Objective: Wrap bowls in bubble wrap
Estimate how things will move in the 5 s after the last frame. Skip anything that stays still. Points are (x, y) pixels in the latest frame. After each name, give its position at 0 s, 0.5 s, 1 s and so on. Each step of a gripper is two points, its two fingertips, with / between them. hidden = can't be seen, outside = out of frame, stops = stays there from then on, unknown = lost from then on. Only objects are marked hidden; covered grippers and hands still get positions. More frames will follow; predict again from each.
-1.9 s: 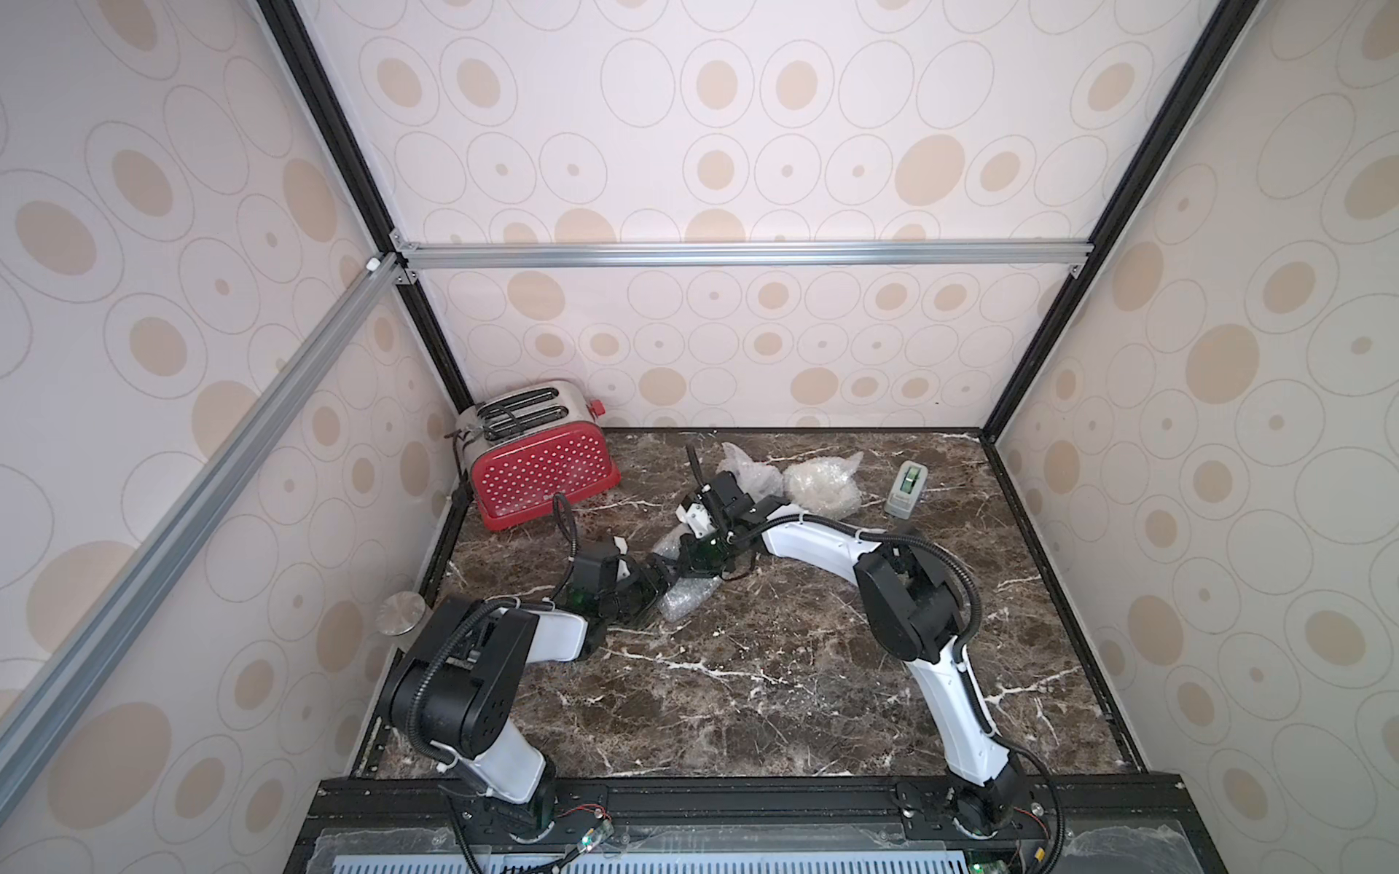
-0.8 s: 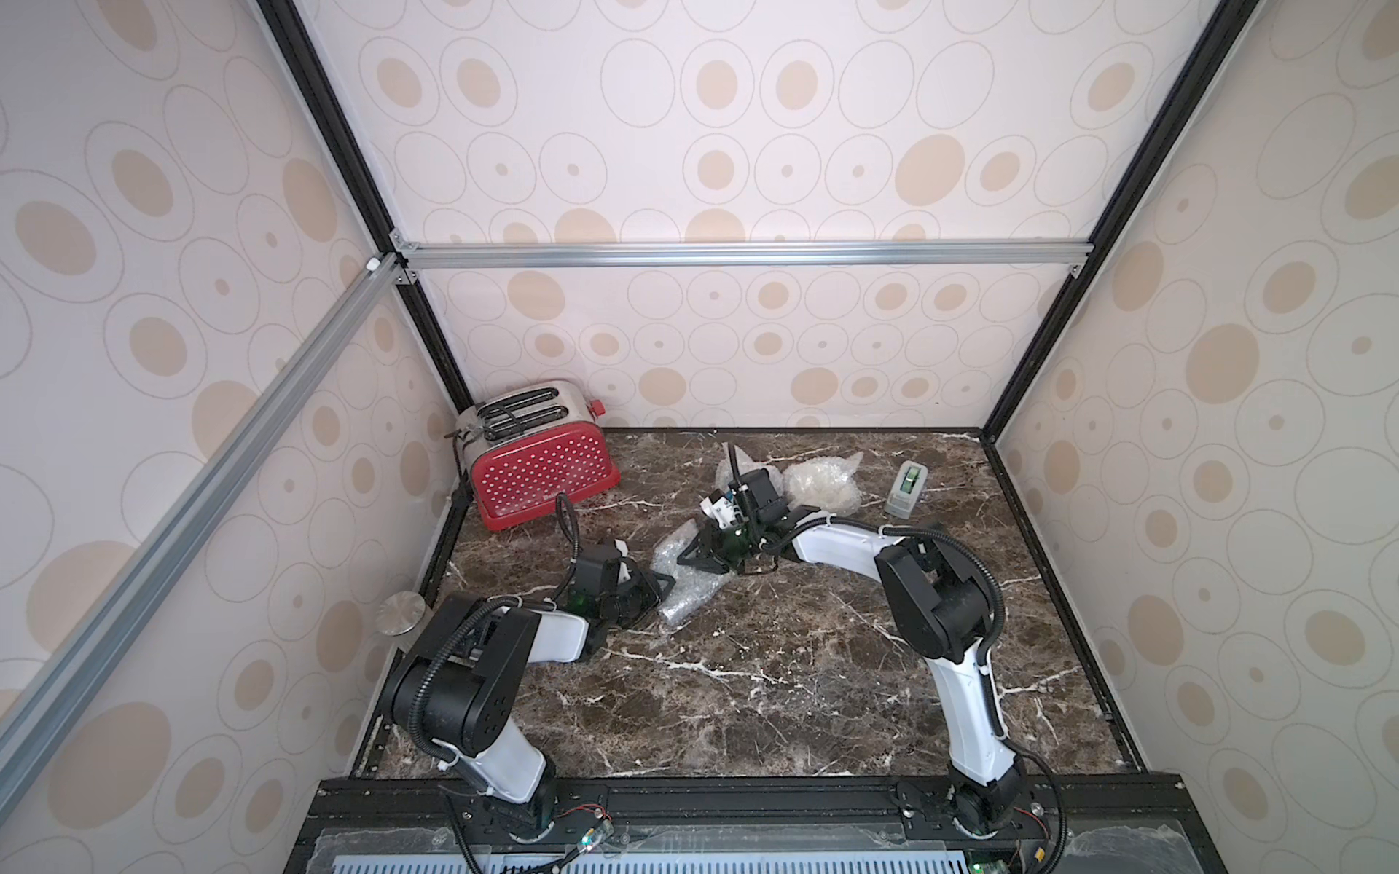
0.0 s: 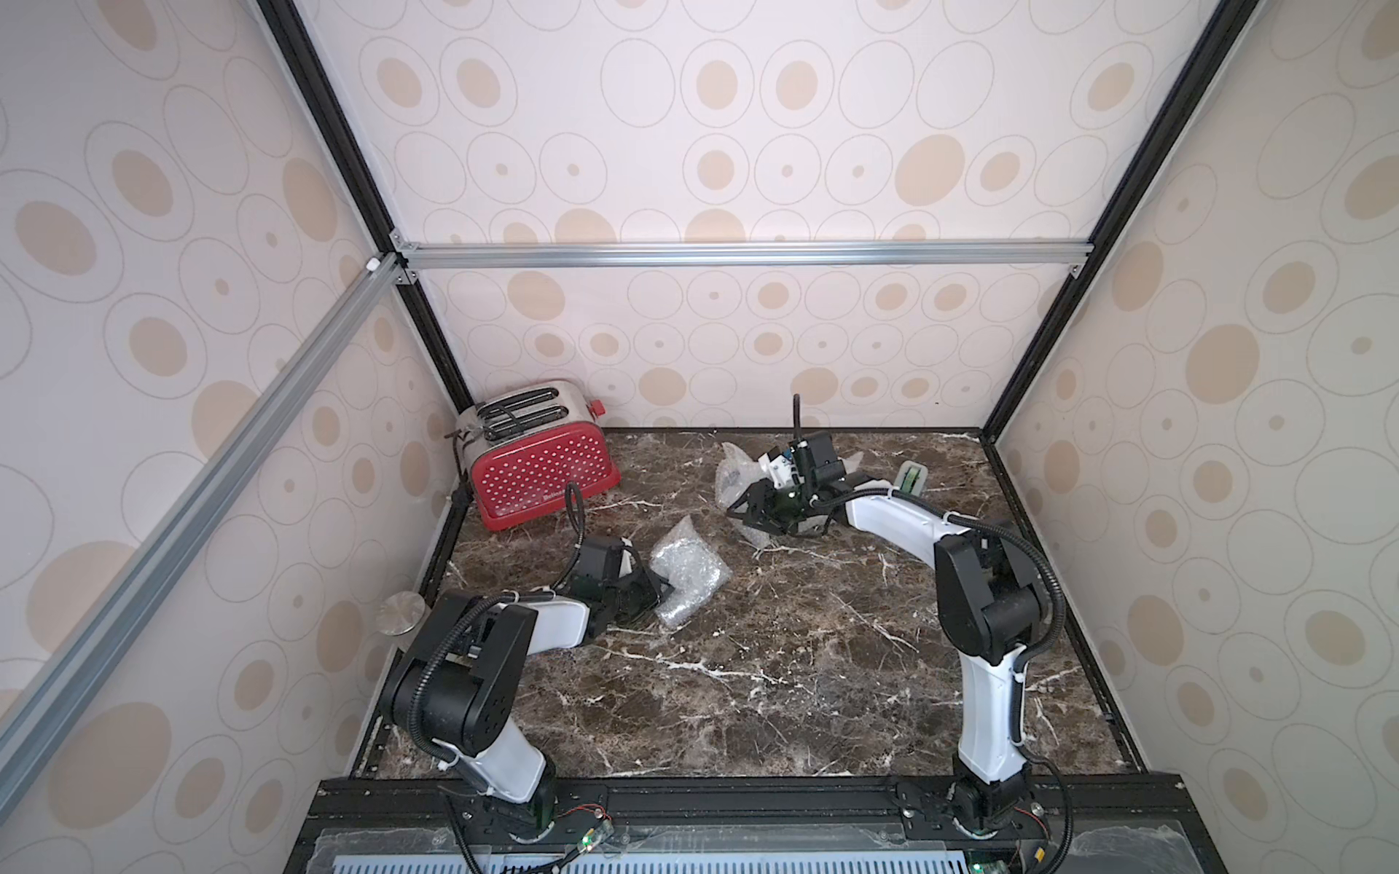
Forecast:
bowl in bubble wrap: (686, 570) (695, 571) (702, 572) (707, 574) (715, 579) (707, 574) (704, 575) (709, 578) (708, 583) (707, 584) (715, 594)
left gripper: (671, 590)/(667, 581) (682, 588)/(675, 579) (686, 588)/(680, 579) (694, 573)/(680, 555) (680, 595)/(670, 577) (689, 614)/(677, 599) (697, 599)/(685, 587) (702, 594)/(693, 583) (691, 598)/(685, 587) stops
right gripper: (726, 511)/(739, 524) (722, 527)/(737, 544) (702, 562)/(715, 566) (716, 571)/(728, 577) (732, 579)/(741, 589) (724, 579)/(733, 590) (720, 582)/(729, 593) (725, 585)/(734, 597) (719, 597)/(727, 608) (728, 590)/(738, 601) (718, 595)/(737, 608)

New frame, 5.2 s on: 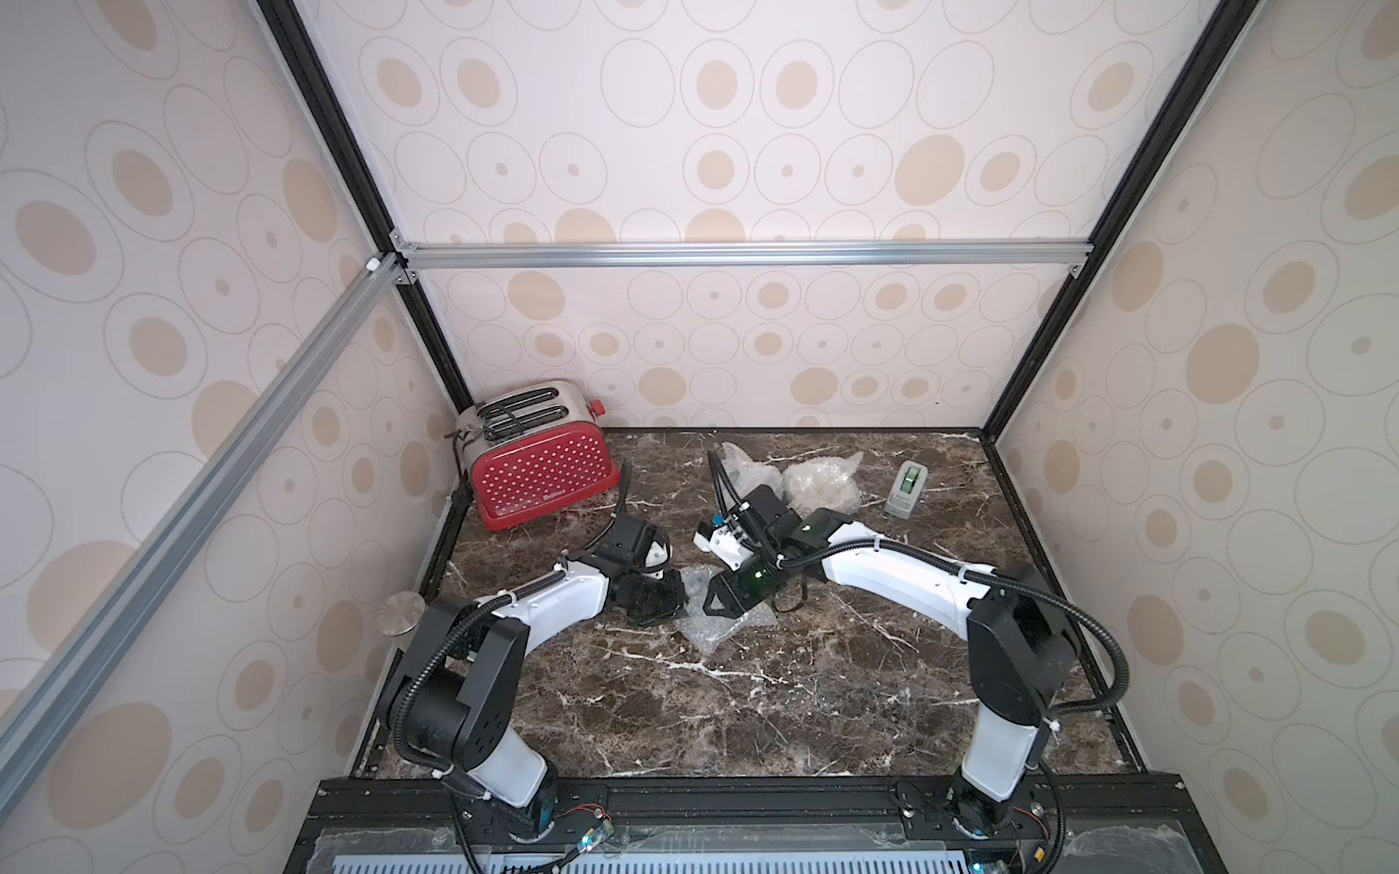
right gripper: (704, 605)/(728, 618) (703, 600)/(724, 618) (702, 594)/(719, 618) (722, 591)/(731, 614) (735, 578)/(748, 600) (715, 591)/(732, 609) (706, 599)/(721, 614) (718, 592)/(730, 607) (722, 595)/(730, 610) (717, 601)/(724, 616) (715, 604)/(722, 619)

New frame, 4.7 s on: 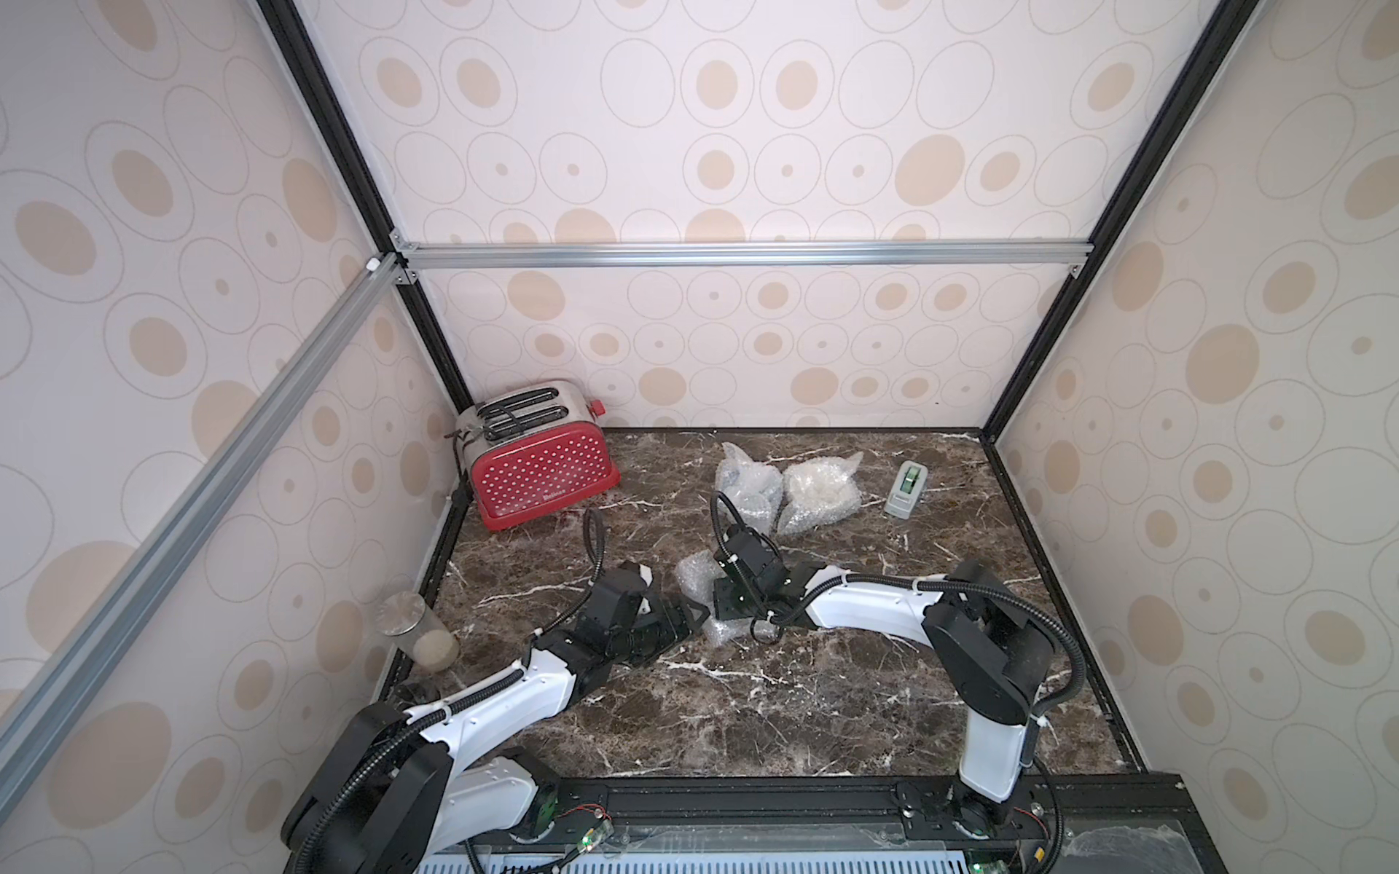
right gripper: (715, 603)/(721, 618) (716, 605)/(722, 620) (716, 606)/(723, 621) (722, 602)/(729, 617) (745, 574)/(757, 589) (869, 533)/(880, 548) (906, 506)/(916, 520) (910, 491)/(919, 504) (908, 489)/(916, 501) (905, 487)/(914, 498) (902, 504)/(911, 514)

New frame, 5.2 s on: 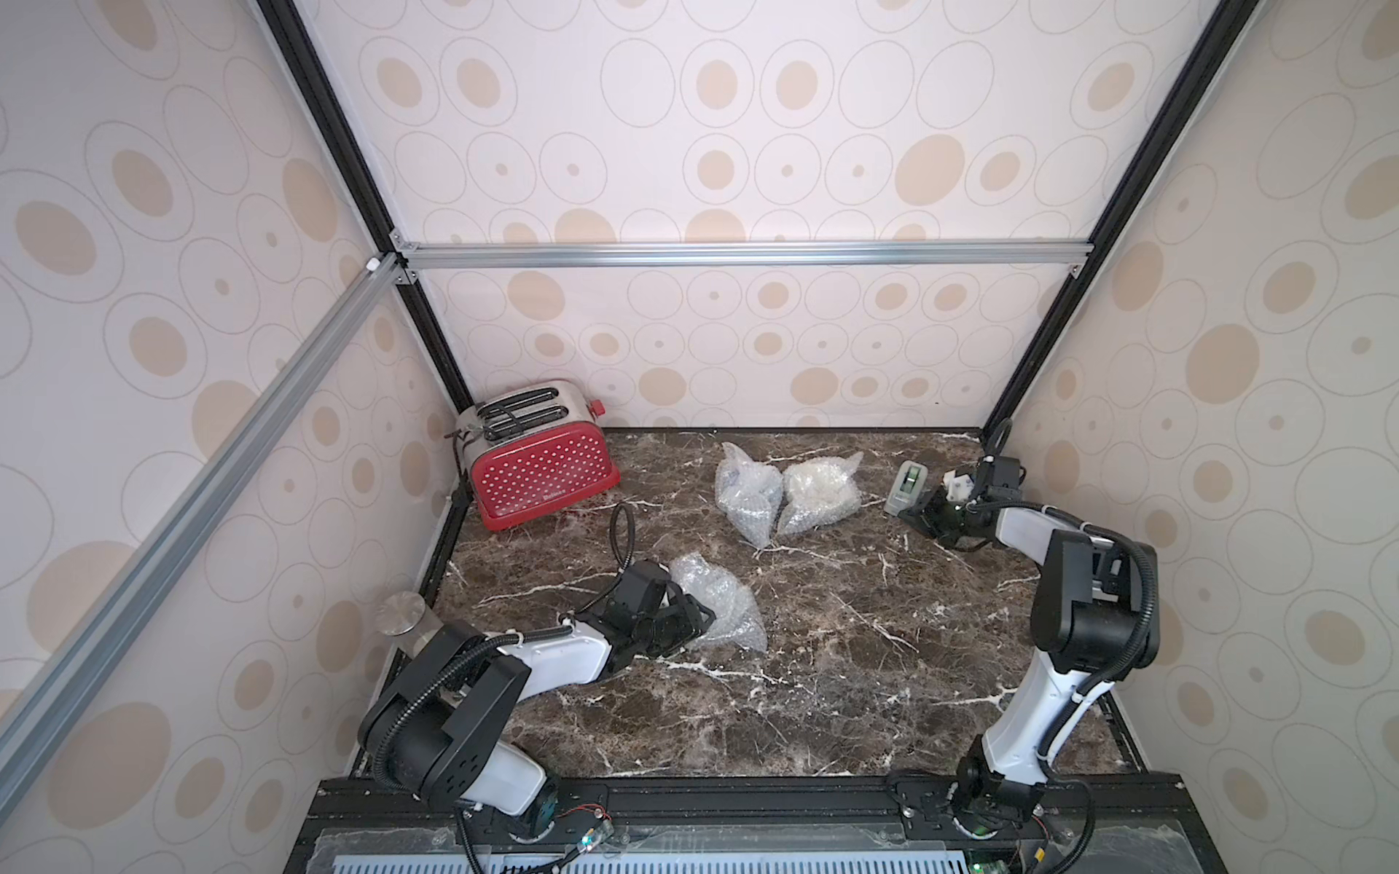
right gripper: (901, 511)/(909, 520) (890, 529)/(896, 535) (896, 535)/(903, 542) (903, 542)/(909, 548) (815, 524)/(820, 529) (756, 556)/(760, 560) (735, 597)/(741, 601) (741, 611)/(747, 614) stops

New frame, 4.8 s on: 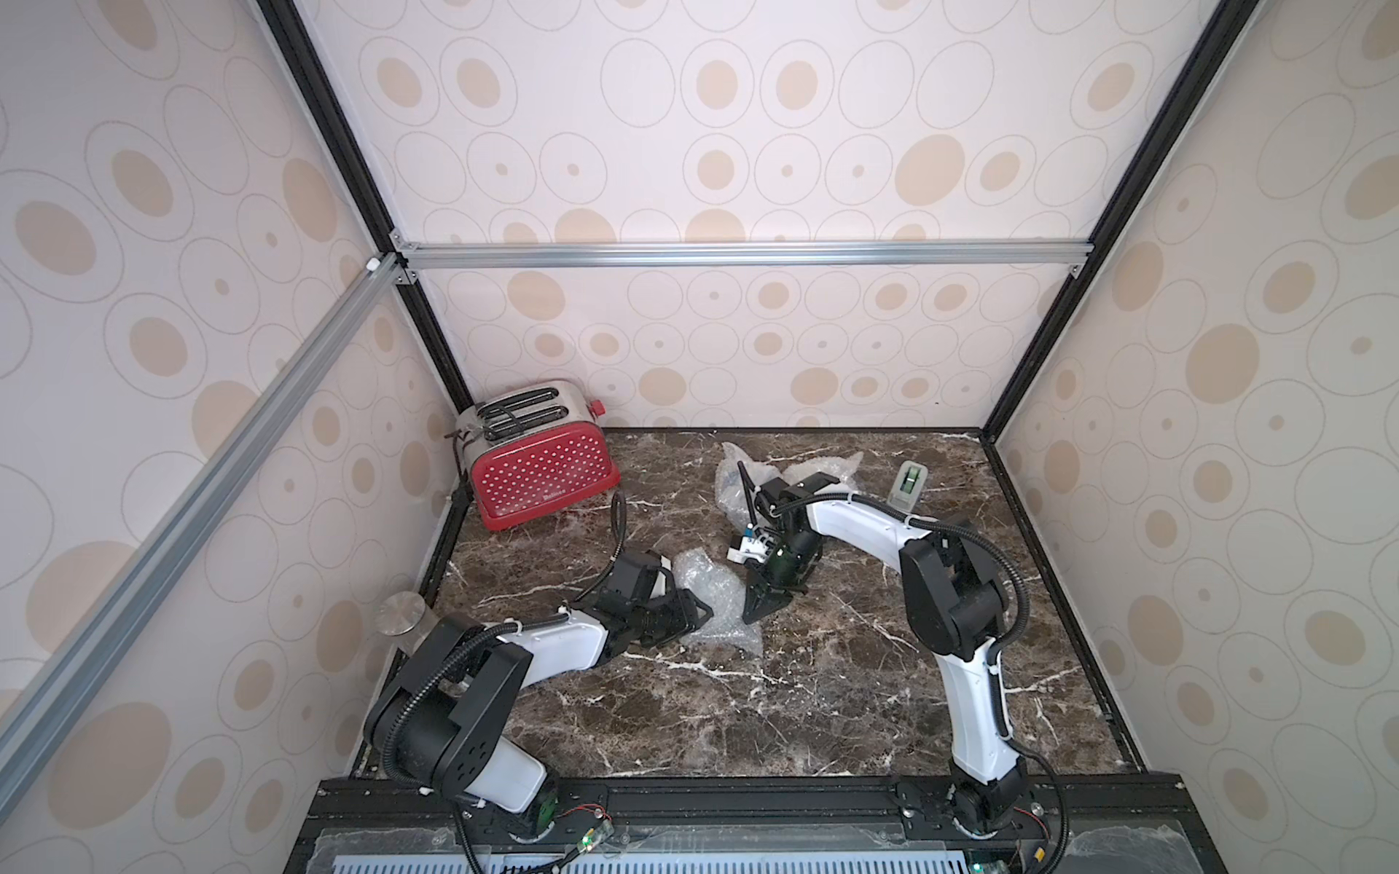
left gripper: (713, 614)/(708, 605) (707, 614)/(702, 601) (701, 614)/(696, 597) (711, 604)/(706, 587) (726, 591)/(720, 575) (736, 585)/(730, 570) (732, 599)/(727, 587) (733, 606)/(728, 595) (741, 601)/(734, 590) stops

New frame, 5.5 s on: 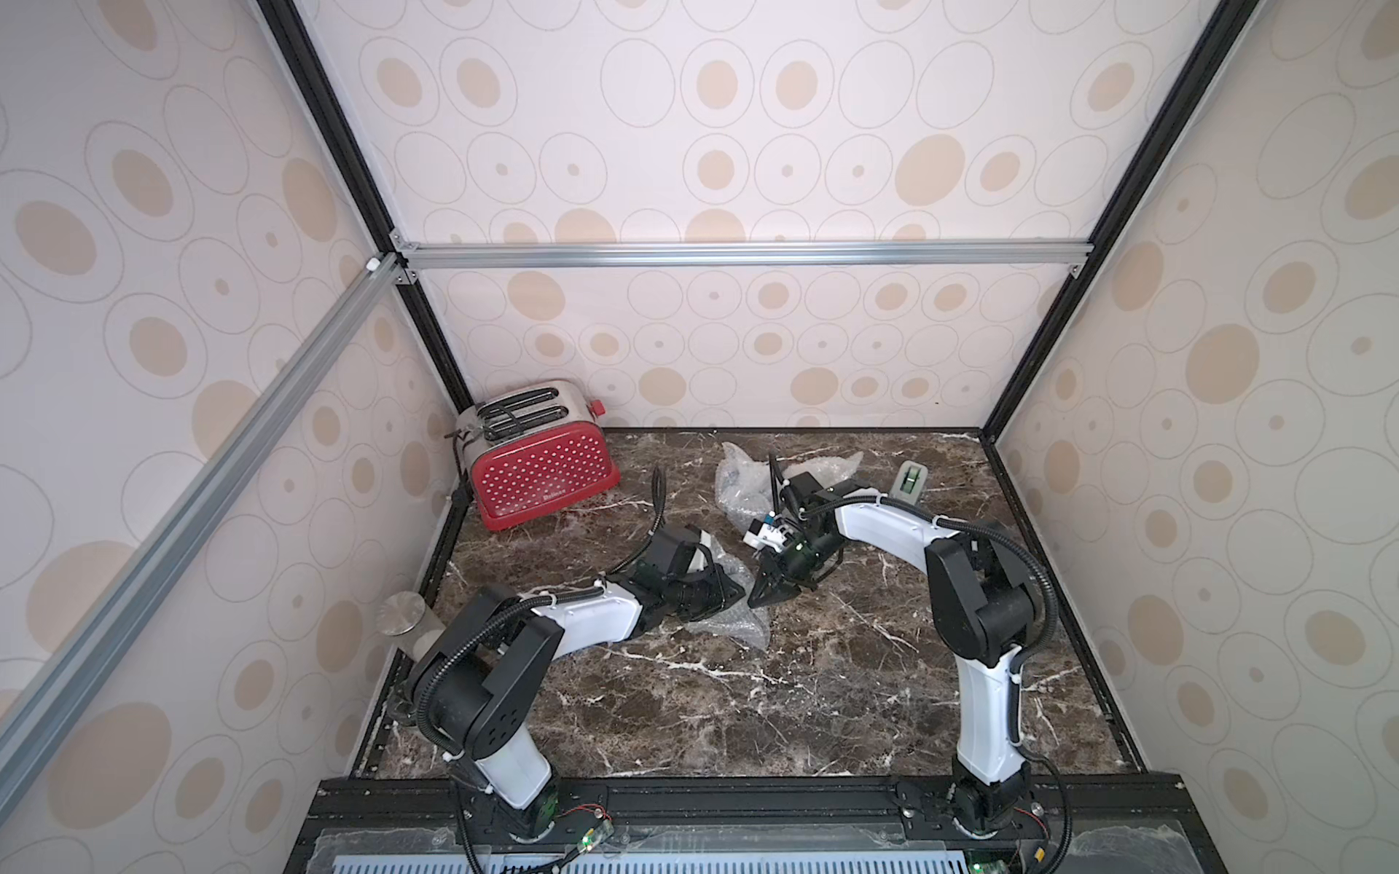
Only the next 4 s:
left gripper: (745, 594)/(739, 583) (745, 597)/(739, 586) (745, 594)/(739, 583) (743, 586)/(734, 575) (678, 569)/(671, 553) (593, 571)/(581, 550) (559, 589)/(536, 573) (560, 586)/(518, 579) (577, 553)/(498, 562)
right gripper: (748, 603)/(759, 607) (759, 594)/(769, 599) (765, 605)/(778, 607) (759, 605)/(772, 607) (791, 567)/(806, 575) (880, 547)/(888, 563) (919, 566)/(938, 579) (913, 572)/(952, 579) (901, 562)/(975, 570)

